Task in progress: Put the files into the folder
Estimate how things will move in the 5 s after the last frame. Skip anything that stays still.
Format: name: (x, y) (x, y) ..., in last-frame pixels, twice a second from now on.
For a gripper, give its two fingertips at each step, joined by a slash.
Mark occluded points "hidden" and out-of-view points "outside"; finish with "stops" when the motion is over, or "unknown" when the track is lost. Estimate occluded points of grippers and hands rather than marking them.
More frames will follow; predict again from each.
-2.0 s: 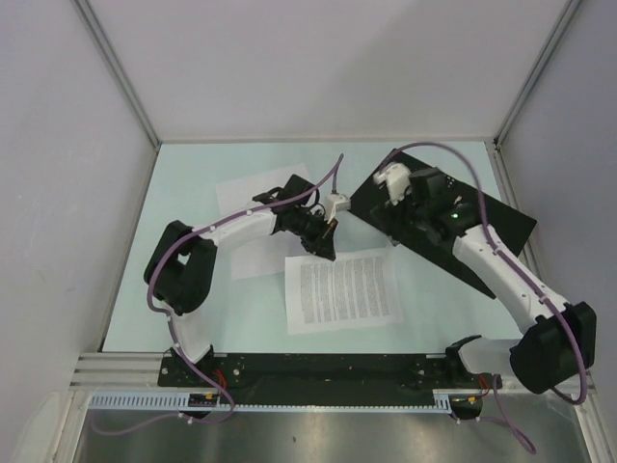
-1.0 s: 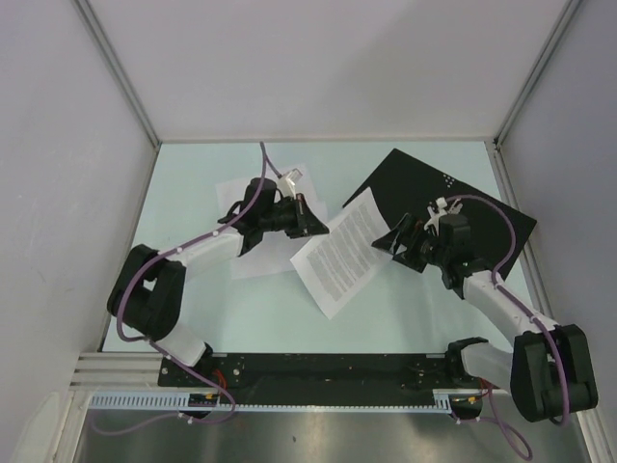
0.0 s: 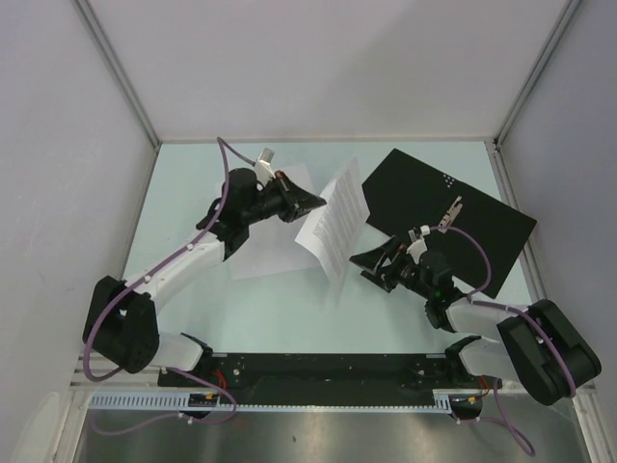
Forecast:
printed paper sheet: (335, 227) (334, 214) (334, 215) (338, 222) (373, 222) (439, 224) (469, 253) (477, 249) (476, 241) (475, 235) (474, 234)
robot's left gripper: (324, 201)/(324, 201) (321, 191)/(321, 191) (318, 190)/(318, 190) (320, 194)/(320, 194) (326, 200)/(336, 192) (364, 196)/(383, 195) (382, 206)/(398, 205) (381, 207)/(398, 203) stops
robot's right gripper: (351, 258)/(361, 271) (354, 243)/(357, 251) (346, 238)/(348, 247) (357, 225)/(357, 230) (394, 214)/(394, 214) (477, 231)/(477, 231) (505, 256)/(505, 256) (510, 247)/(510, 247) (504, 236)/(504, 236) (504, 224)/(504, 224) (501, 226)/(501, 226)

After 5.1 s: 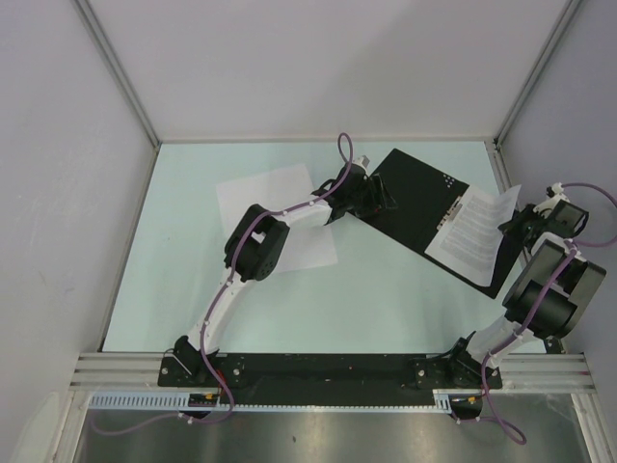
blank white paper sheet: (281, 239) (281, 239) (281, 239) (281, 239) (281, 239) (280, 239) (278, 241) (271, 248) (265, 254) stops
robot's left gripper: (378, 211)/(395, 205) (380, 206)/(401, 201) (346, 169)/(370, 168) (256, 224)/(277, 215) (258, 252)/(277, 239) (256, 252)/(274, 238) (255, 252)/(273, 238) (254, 252)/(273, 238) (248, 250)/(269, 234) (248, 269)/(267, 251) (249, 267)/(266, 249)
robot's right gripper: (501, 226)/(501, 226) (493, 227)/(506, 236) (497, 210)/(531, 224) (335, 202)/(363, 201) (304, 213)/(330, 207) (302, 214)/(328, 209) (298, 217)/(321, 219) (297, 218)/(316, 227) (290, 218)/(312, 210) (282, 241)/(300, 224) (279, 247)/(296, 235)

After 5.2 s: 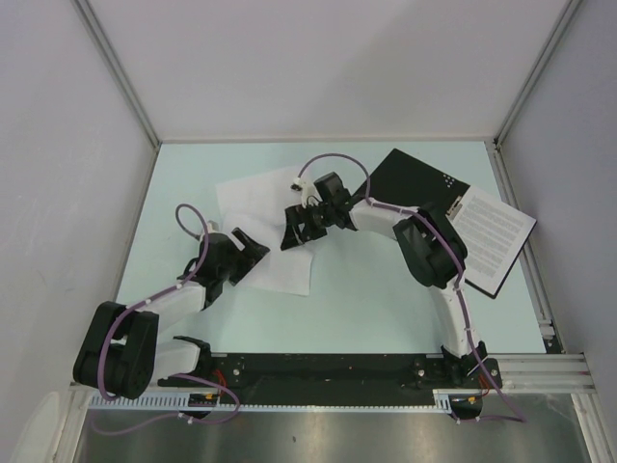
blank white paper sheet: (264, 255) (263, 257) (253, 268) (241, 275) (228, 278) (216, 281) (211, 282) (212, 284) (215, 285) (217, 285) (226, 284)
robot's left gripper: (249, 267)/(266, 249) (250, 266)/(269, 250) (249, 266)/(270, 252) (243, 262)/(265, 248) (194, 275)/(212, 249) (194, 282)/(206, 254) (199, 275)/(208, 247) (203, 269)/(213, 243) (193, 266)/(213, 243) (180, 262)/(204, 242) (201, 257)/(223, 237)
robot's right gripper: (282, 249)/(298, 243) (279, 253)/(293, 258) (276, 250)/(289, 253) (277, 254)/(291, 255) (242, 262)/(265, 251) (227, 269)/(251, 255) (222, 276)/(244, 269) (228, 268)/(246, 271) (246, 264)/(271, 258) (264, 262)/(290, 255) (267, 262)/(293, 258)

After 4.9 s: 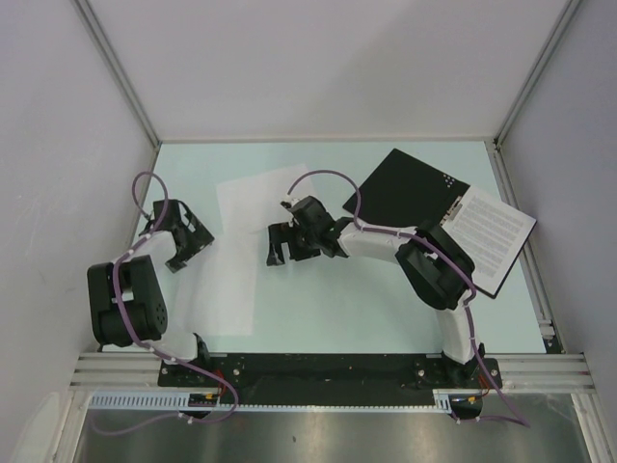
blank white paper sheet: (217, 285) (237, 284) (244, 289) (245, 294) (240, 293) (237, 291) (241, 291) (249, 296) (331, 281) (438, 265) (466, 244)
robot's left gripper: (187, 264)/(210, 244) (223, 257)/(242, 238) (233, 261)/(250, 241) (234, 265)/(250, 245) (234, 266)/(250, 245) (235, 266)/(251, 246) (235, 266)/(251, 246) (235, 266)/(252, 246) (283, 217)/(305, 211) (387, 198)/(404, 196) (401, 204)/(415, 198)
robot's right gripper: (269, 264)/(294, 258) (262, 259)/(289, 263) (255, 268)/(282, 276) (265, 282)/(294, 292) (254, 278)/(277, 291) (254, 276)/(274, 285) (258, 253)/(272, 263) (270, 281)/(273, 281) (361, 232)/(361, 232) (462, 242)/(462, 242) (476, 205)/(476, 205)

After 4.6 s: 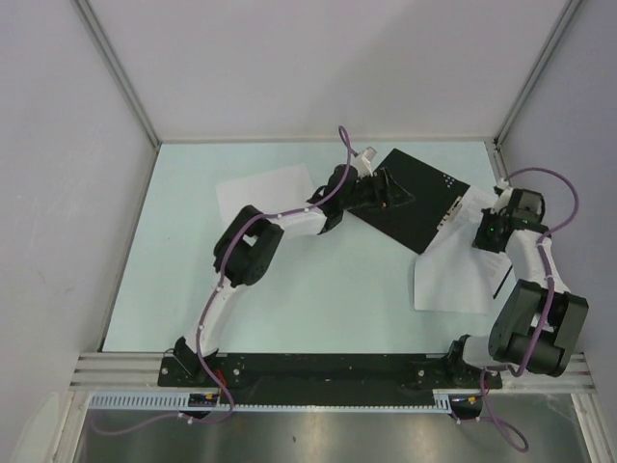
blank white paper sheet: (460, 267) (468, 237) (470, 234) (476, 239) stops
robot's left gripper: (396, 199)/(411, 196) (402, 202)/(416, 196) (401, 209)/(415, 202) (398, 214)/(411, 204) (397, 214)/(411, 204) (397, 213)/(411, 204) (397, 214)/(410, 204) (396, 215)/(410, 205) (393, 210)/(411, 201) (302, 169)/(321, 160) (254, 194)/(273, 181)
robot's right gripper: (474, 243)/(474, 243) (482, 200)/(482, 200) (491, 230)/(491, 230) (501, 232)/(501, 232) (510, 239)/(510, 239) (506, 232)/(506, 232) (501, 233)/(501, 233) (501, 235)/(501, 235) (493, 229)/(521, 242) (430, 150)/(465, 156) (311, 175)/(337, 174)

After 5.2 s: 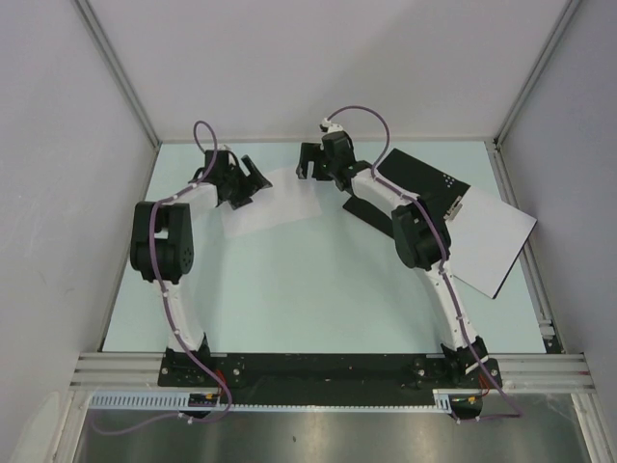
blank white paper sheet: (268, 201) (268, 200) (259, 194) (262, 195) (264, 197) (266, 200) (270, 204) (280, 214) (283, 215) stops
robot's left gripper: (252, 200)/(270, 185) (252, 207)/(268, 189) (253, 206)/(268, 188) (253, 207)/(268, 189) (256, 209)/(272, 192) (257, 210)/(273, 192) (258, 210)/(274, 193) (268, 231)/(283, 213) stops
robot's right gripper: (298, 173)/(323, 173) (291, 185)/(316, 188) (277, 189)/(298, 196) (288, 191)/(302, 209) (294, 194)/(305, 215) (294, 206)/(304, 228) (298, 207)/(311, 227) (303, 205)/(315, 227) (313, 208)/(323, 232) (314, 195)/(315, 222) (315, 204)/(319, 230)

